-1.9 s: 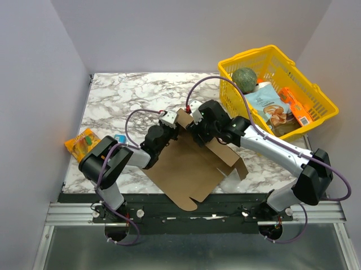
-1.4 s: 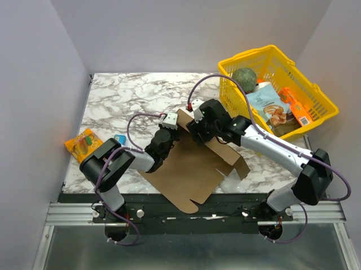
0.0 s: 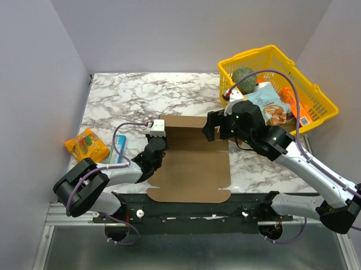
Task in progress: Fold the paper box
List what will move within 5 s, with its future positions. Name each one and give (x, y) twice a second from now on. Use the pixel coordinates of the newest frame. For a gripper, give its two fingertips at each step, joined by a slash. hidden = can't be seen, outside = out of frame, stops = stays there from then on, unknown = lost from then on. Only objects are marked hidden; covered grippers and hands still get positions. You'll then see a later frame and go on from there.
brown cardboard box: (191, 158) (189, 160) (188, 161) (188, 161) (187, 162) (186, 162) (187, 160) (187, 161) (184, 161) stops
robot's left gripper: (161, 131)/(161, 131) (159, 133)/(159, 133) (158, 134)/(158, 134) (158, 134)/(158, 134) (157, 135)/(157, 135) (154, 135)/(154, 135) stops
robot's right gripper: (203, 129)/(222, 123) (210, 129)/(228, 129) (211, 128)/(229, 129) (206, 127)/(222, 130) (200, 126)/(212, 132) (201, 122)/(207, 128) (202, 121)/(204, 123) (204, 121)/(204, 122) (214, 123)/(221, 127) (213, 153)/(224, 156) (215, 149)/(227, 153)

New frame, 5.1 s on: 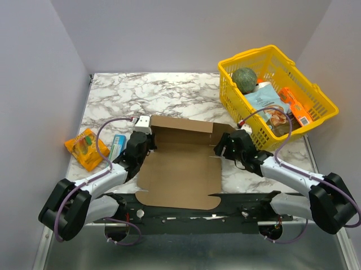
robot's right gripper: (215, 149)/(228, 152) (208, 153)/(221, 154) (201, 157)/(218, 157) (210, 149)/(227, 152) (211, 151)/(227, 154) (213, 150)/(223, 151) (203, 148)/(214, 149) (198, 149)/(210, 150) (197, 149)/(209, 150) (197, 147)/(210, 147) (195, 146)/(209, 146)

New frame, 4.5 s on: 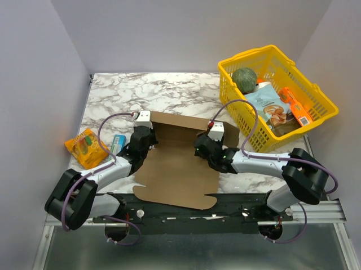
robot's left gripper: (155, 129)/(155, 129) (155, 129)/(155, 129) (154, 129)/(154, 129) (152, 128)/(152, 128) (156, 129)/(156, 129) (159, 130)/(159, 130) (158, 131)/(158, 131) (158, 131)/(158, 131) (158, 131)/(158, 131) (161, 131)/(161, 131) (163, 131)/(163, 131)
robot's right gripper: (197, 147)/(210, 147) (195, 146)/(209, 146) (194, 148)/(207, 148) (192, 150)/(208, 150) (202, 151)/(220, 146) (221, 119)/(241, 119) (223, 128)/(243, 126) (228, 135)/(238, 133) (221, 137)/(225, 137) (211, 139)/(218, 140) (206, 141)/(220, 141)

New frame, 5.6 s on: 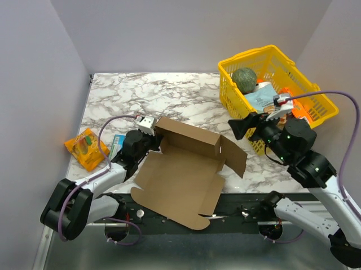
brown cardboard box: (183, 170) (181, 170) (179, 170) (179, 170) (180, 168) (184, 166) (185, 162) (187, 160) (190, 160) stops
robot's right gripper: (230, 120)/(249, 117) (242, 136)/(260, 135) (222, 154)/(235, 148) (206, 155)/(219, 145) (201, 150)/(216, 140) (205, 143)/(216, 136) (204, 137)/(213, 134) (207, 131)/(215, 130) (215, 131)/(218, 131) (217, 131)/(219, 131) (219, 131)/(221, 132)

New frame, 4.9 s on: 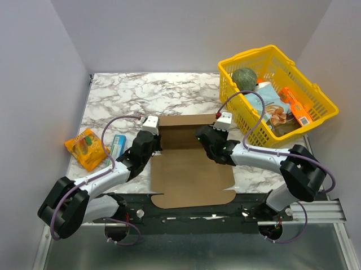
brown cardboard box: (191, 161) (192, 161) (190, 162) (190, 164) (189, 165) (189, 165) (189, 165) (189, 164) (169, 156) (173, 149) (177, 146)
robot's left gripper: (160, 134)/(160, 134) (160, 133)/(160, 133) (162, 132)/(162, 132) (163, 130)/(176, 135) (157, 134)/(173, 140) (131, 107)/(148, 109) (122, 112)/(139, 112) (121, 112)/(138, 112) (118, 104)/(136, 104) (103, 91)/(125, 93) (120, 125)/(137, 124)
robot's right gripper: (219, 131)/(221, 132) (221, 131)/(223, 132) (219, 132)/(226, 134) (212, 141)/(231, 142) (218, 144)/(238, 139) (200, 135)/(217, 122) (190, 138)/(202, 123) (192, 126)/(201, 117) (194, 118)/(196, 117) (200, 140)/(201, 139) (197, 144)/(209, 142)

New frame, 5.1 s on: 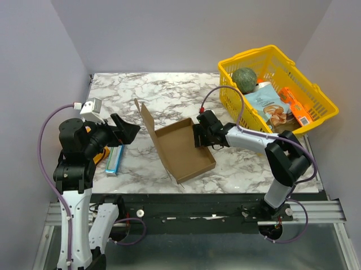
brown cardboard box: (177, 146) (177, 146) (177, 146) (176, 147) (171, 151) (168, 149) (169, 150) (173, 150) (181, 147) (189, 141) (189, 140)
robot's left gripper: (122, 127)/(139, 125) (127, 129)/(141, 125) (138, 129)/(152, 126) (144, 120)/(148, 119) (152, 115)/(152, 115) (166, 110)/(166, 110) (171, 115)/(171, 115) (178, 113)/(178, 113) (165, 89)/(179, 103) (134, 105)/(154, 110) (128, 117)/(147, 120)
robot's right gripper: (196, 143)/(209, 142) (196, 143)/(210, 141) (196, 143)/(211, 141) (198, 141)/(213, 139) (201, 133)/(217, 129) (204, 131)/(217, 118) (200, 126)/(210, 111) (200, 123)/(204, 117) (213, 120)/(213, 120) (220, 116)/(220, 116) (221, 115)/(221, 115)

